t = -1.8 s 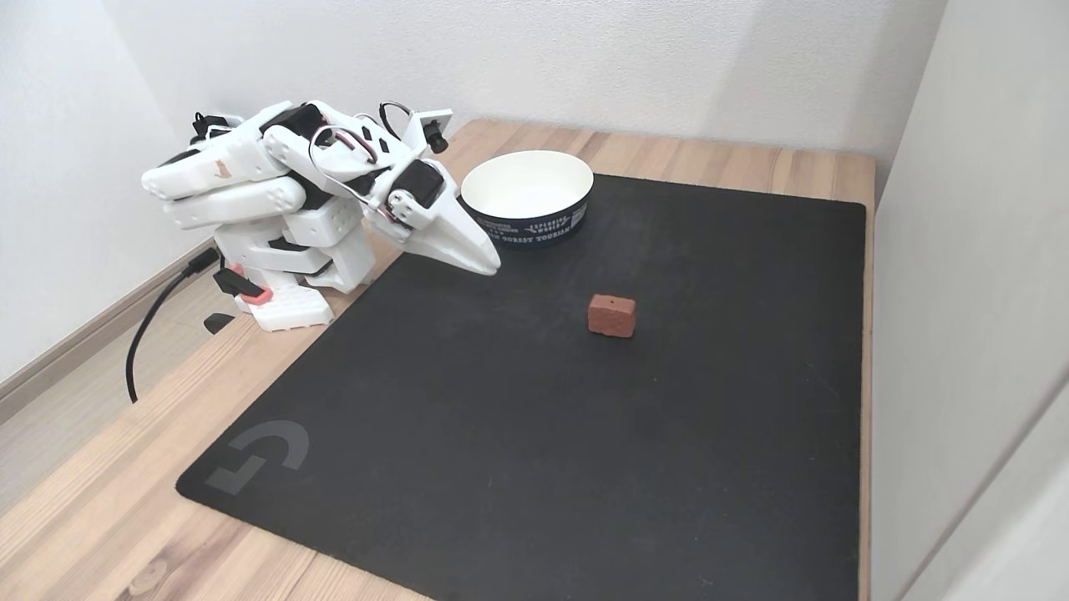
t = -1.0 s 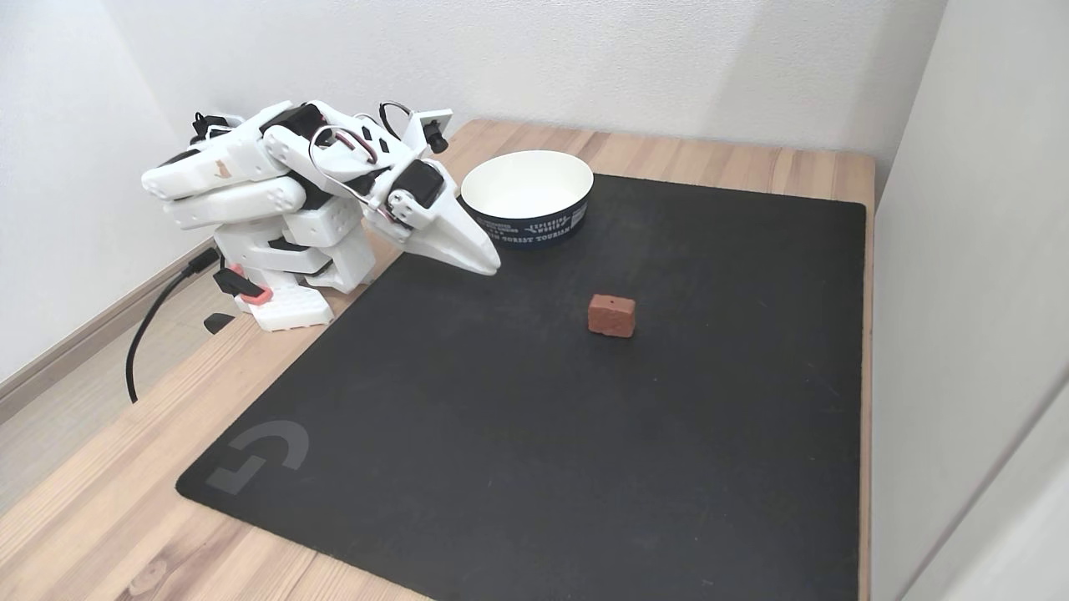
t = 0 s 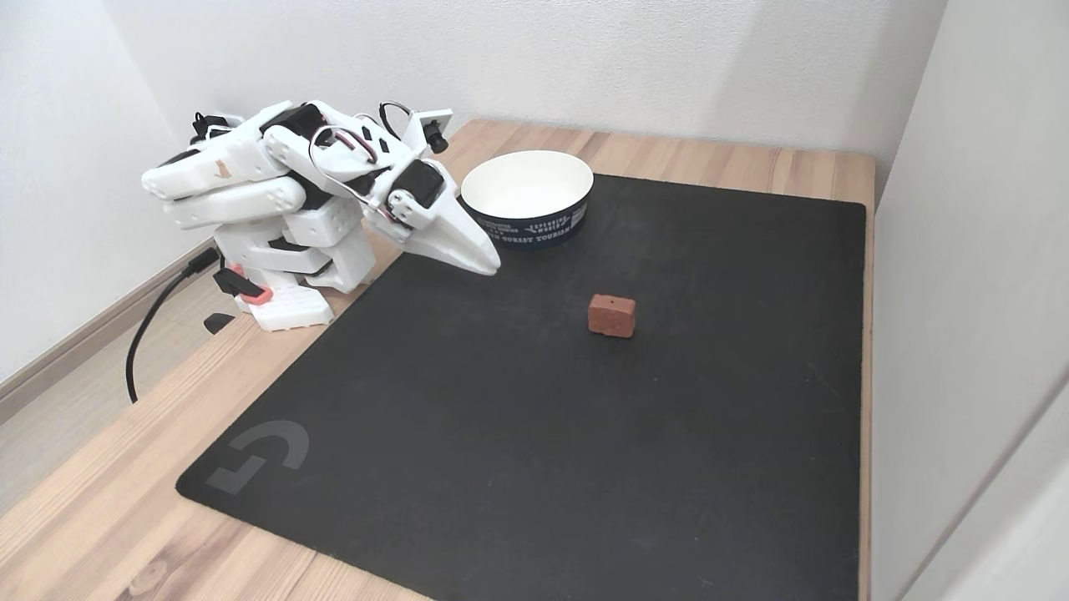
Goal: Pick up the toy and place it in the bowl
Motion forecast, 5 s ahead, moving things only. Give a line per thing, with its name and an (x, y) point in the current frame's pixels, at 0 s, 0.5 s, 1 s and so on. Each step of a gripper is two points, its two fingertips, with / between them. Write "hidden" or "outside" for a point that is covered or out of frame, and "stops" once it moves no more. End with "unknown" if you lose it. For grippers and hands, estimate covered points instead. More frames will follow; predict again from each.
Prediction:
gripper: (495, 274)/(495, 274) (495, 274)/(495, 274) (495, 274)/(495, 274) (495, 274)/(495, 274) (489, 266)/(489, 265) (525, 221)/(525, 221) (582, 227)/(583, 227) (603, 274)/(603, 274) (606, 282)/(606, 282) stops

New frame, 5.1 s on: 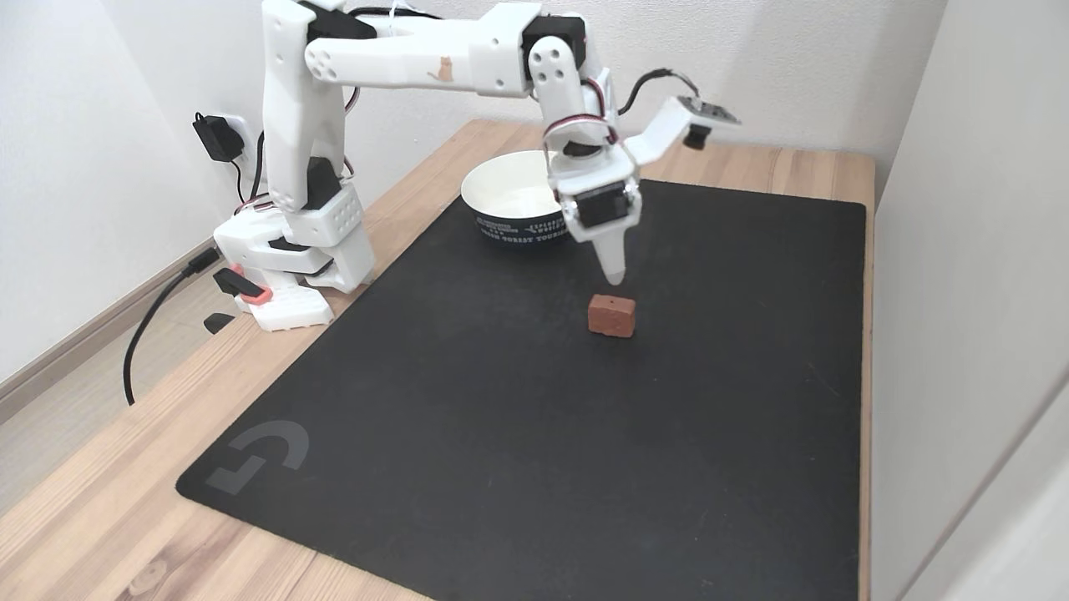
reddish-brown toy block: (611, 316) (611, 316) (611, 316) (611, 316) (611, 316) (611, 316) (612, 313) (610, 270) (602, 174) (575, 126) (531, 160)
gripper: (613, 278)/(613, 279) (614, 281)/(614, 281) (595, 289)/(595, 290) (611, 284)/(597, 312) (617, 271)/(605, 299) (616, 303)/(605, 331) (614, 326)/(603, 353) (616, 324)/(614, 329) (635, 216)/(634, 220) (587, 117)/(588, 119) (543, 164)/(545, 167)

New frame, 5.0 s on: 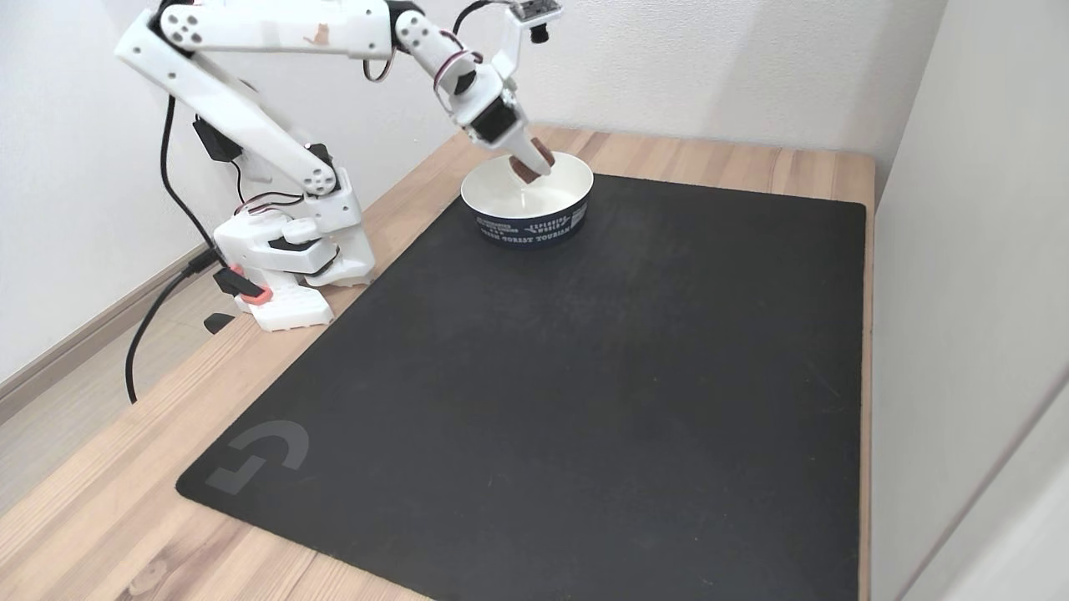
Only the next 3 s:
reddish-brown toy block: (531, 160) (531, 197) (531, 212) stops
gripper: (543, 164)/(545, 167) (535, 175)/(539, 185) (543, 161)/(543, 161) (555, 146)/(555, 146) (531, 199)/(531, 198) (502, 264)/(502, 264) (497, 271)/(497, 270)

